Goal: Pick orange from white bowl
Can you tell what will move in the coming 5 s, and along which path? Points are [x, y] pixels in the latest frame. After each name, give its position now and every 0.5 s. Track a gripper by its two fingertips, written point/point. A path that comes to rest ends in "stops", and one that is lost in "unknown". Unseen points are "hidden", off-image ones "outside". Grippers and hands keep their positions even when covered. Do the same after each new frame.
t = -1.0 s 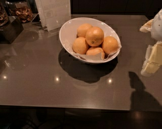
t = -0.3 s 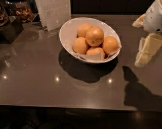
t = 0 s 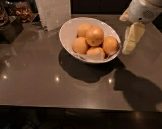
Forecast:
robot gripper: [126, 52]/[120, 19] [124, 51]/[120, 18] [119, 48]/[114, 17] [110, 46]/[105, 17] [104, 44]/[99, 18] [99, 44]/[95, 19] [98, 46]/[94, 23] [96, 48]/[93, 27] [95, 47]/[93, 28] [94, 45]/[93, 29] [94, 45]/[92, 29]

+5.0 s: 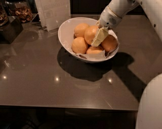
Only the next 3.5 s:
orange: [93, 35] [93, 35] [93, 35] [93, 34] [92, 34] [99, 34] [105, 33] [109, 33]
robot gripper: [94, 45]/[92, 29] [94, 45]/[92, 28] [94, 44]/[92, 28] [93, 44]/[92, 28] [93, 44]/[92, 27] [98, 46]/[97, 26] [103, 47]/[103, 25] [106, 48]/[106, 24]

